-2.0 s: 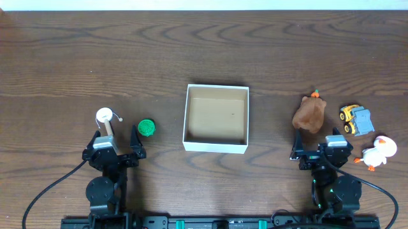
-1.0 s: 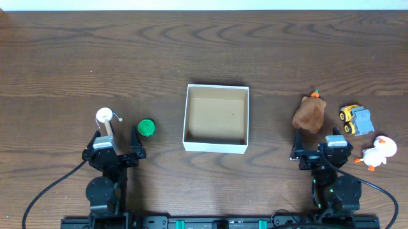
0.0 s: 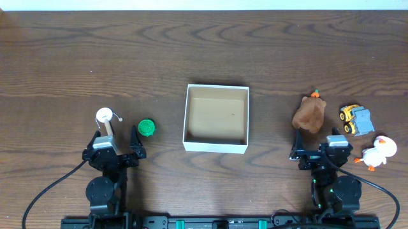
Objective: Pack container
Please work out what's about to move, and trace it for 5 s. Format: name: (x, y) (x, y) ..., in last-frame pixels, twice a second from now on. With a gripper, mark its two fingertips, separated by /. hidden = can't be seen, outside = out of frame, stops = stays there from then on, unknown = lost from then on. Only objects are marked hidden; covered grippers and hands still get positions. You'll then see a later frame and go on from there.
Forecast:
brown plush capybara: (310, 113) (310, 113) (310, 113) (310, 113) (303, 105) (272, 73) (237, 98) (223, 112) stops
robot's right gripper: (296, 129)/(331, 128) (300, 121)/(336, 122) (301, 95)/(336, 97) (297, 104)/(326, 109) (310, 110)/(310, 110) (266, 75)/(267, 75) (228, 97)/(228, 96) (222, 118)/(232, 104) (221, 110)/(237, 92) (326, 55)/(368, 58) (351, 113)/(386, 123)

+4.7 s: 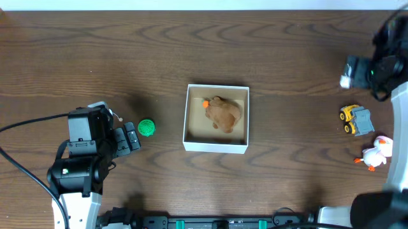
yellow and gray toy truck: (357, 120) (357, 120) (357, 120) (356, 120) (354, 121) (351, 119) (330, 79) (232, 86) (201, 96) (199, 105) (195, 121)
robot's right gripper: (346, 81)/(385, 88) (358, 111)/(392, 121) (353, 107)/(387, 114) (342, 115)/(372, 121) (347, 116)/(365, 120) (347, 116)/(361, 119) (320, 79)/(336, 78) (216, 94)/(227, 82) (199, 102)/(211, 95) (201, 99)/(216, 98) (188, 114)/(203, 112)

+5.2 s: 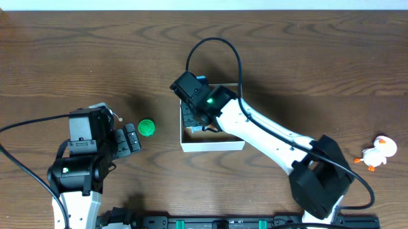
yellow and gray toy truck: (194, 123) (195, 129) (195, 129) (195, 129) (195, 129) (195, 129) (195, 129) (196, 129) (196, 131) (196, 133) (197, 135)
robot's right gripper: (189, 116)/(203, 114) (185, 110)/(213, 107) (246, 66)/(273, 70) (225, 112)/(225, 112) (201, 133)/(201, 133) (194, 127)/(194, 127) (197, 109)/(199, 108) (194, 113)/(195, 112) (196, 118)/(197, 117) (230, 70)/(249, 66) (364, 91)/(393, 119)

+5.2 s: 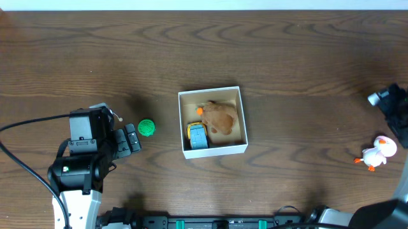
white toy duck with pink hat: (377, 153) (377, 153) (377, 153) (371, 149) (333, 117) (228, 85) (192, 104) (192, 107) (192, 108) (193, 110) (193, 112)
robot's right gripper: (380, 106)/(403, 137) (367, 141)/(384, 170) (363, 146)/(378, 172) (372, 158)/(372, 158) (331, 105)/(331, 105) (238, 91)/(238, 91) (204, 106)/(204, 106) (194, 118)/(215, 95) (202, 102)/(202, 102) (194, 112)/(194, 112) (192, 117)/(192, 117)

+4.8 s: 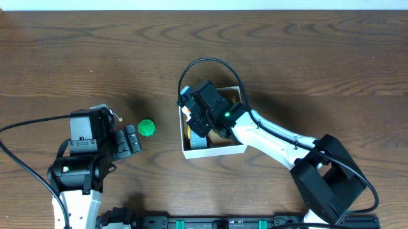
robot's left gripper: (98, 144)/(132, 135) (98, 144)/(132, 135) (98, 144)/(132, 135) (98, 144)/(132, 135) (98, 144)/(132, 135) (98, 144)/(132, 135) (98, 144)/(132, 135) (98, 144)/(132, 135) (101, 141)/(135, 131) (122, 114)/(152, 108) (131, 128)/(159, 122)
robot's right gripper: (192, 117)/(192, 117) (192, 117)/(192, 117) (193, 114)/(193, 114) (190, 107)/(196, 102) (190, 101)/(195, 97) (191, 104)/(194, 101) (191, 107)/(196, 103) (185, 92)/(205, 77) (296, 70)/(332, 79) (314, 89)/(345, 105) (312, 90)/(343, 105)

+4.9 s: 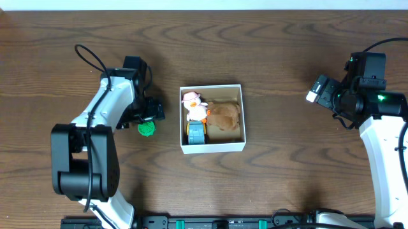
green round toy: (147, 127) (147, 127) (147, 127) (148, 128) hidden hidden hidden (228, 136) stops
robot's left gripper: (129, 125)/(157, 120) (133, 133)/(161, 128) (138, 132)/(158, 129) (140, 130)/(156, 127) (141, 130)/(155, 128) (156, 107)/(171, 107) (203, 119)/(217, 125) (190, 115)/(220, 127) (86, 105)/(119, 93) (86, 123)/(116, 113) (94, 130)/(122, 121)

